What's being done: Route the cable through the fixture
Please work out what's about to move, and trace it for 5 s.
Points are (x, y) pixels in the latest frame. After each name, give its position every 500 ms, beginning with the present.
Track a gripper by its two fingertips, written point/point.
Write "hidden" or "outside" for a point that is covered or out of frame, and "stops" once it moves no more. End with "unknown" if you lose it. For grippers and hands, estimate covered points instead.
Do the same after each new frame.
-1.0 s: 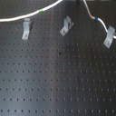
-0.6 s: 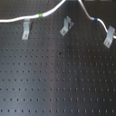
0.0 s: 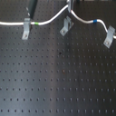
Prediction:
white cable with colored bands: (63, 9) (63, 10) (62, 11) (61, 10) (62, 10) (63, 12) (63, 11) (63, 9) (63, 8) (62, 9) (63, 10)
robot gripper: (70, 12)/(71, 12) (69, 14)/(71, 14) (65, 16)/(67, 15) (64, 16)/(66, 15) (65, 16)/(67, 16) (69, 16)/(71, 16) (69, 15)/(71, 15) (69, 13)/(71, 13) (67, 13)/(69, 13) (66, 13)/(67, 14) (65, 14)/(67, 15)

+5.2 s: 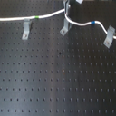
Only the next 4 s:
white cable with colored bands: (63, 10) (63, 11) (63, 11) (61, 12) (62, 13) (63, 13) stops
robot gripper: (65, 14)/(67, 15) (66, 15)/(68, 16) (65, 16)/(67, 16) (63, 16)/(65, 17) (63, 17)/(65, 18) (66, 17)/(68, 18) stops

